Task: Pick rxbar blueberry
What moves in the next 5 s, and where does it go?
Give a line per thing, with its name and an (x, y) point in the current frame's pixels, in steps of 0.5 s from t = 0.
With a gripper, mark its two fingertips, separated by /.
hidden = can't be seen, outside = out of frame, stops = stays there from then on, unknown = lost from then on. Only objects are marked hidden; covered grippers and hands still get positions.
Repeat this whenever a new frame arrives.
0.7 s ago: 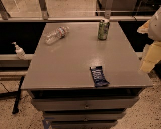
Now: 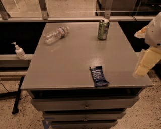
dark blue RXBAR blueberry bar: (99, 76) (99, 76) (99, 76) (99, 76) (98, 76) (97, 77) (96, 81) (96, 81) (94, 77) (92, 71) (89, 65)
robot gripper with yellow fingers: (135, 76)/(135, 35) (121, 83)/(124, 45) (106, 90)/(114, 54) (95, 94)/(105, 62) (92, 92)/(102, 66) (90, 89)/(98, 70) (91, 86)/(95, 73) (91, 85)/(94, 73) (90, 81)/(93, 69) (88, 75)/(91, 64) (85, 68)/(89, 58)

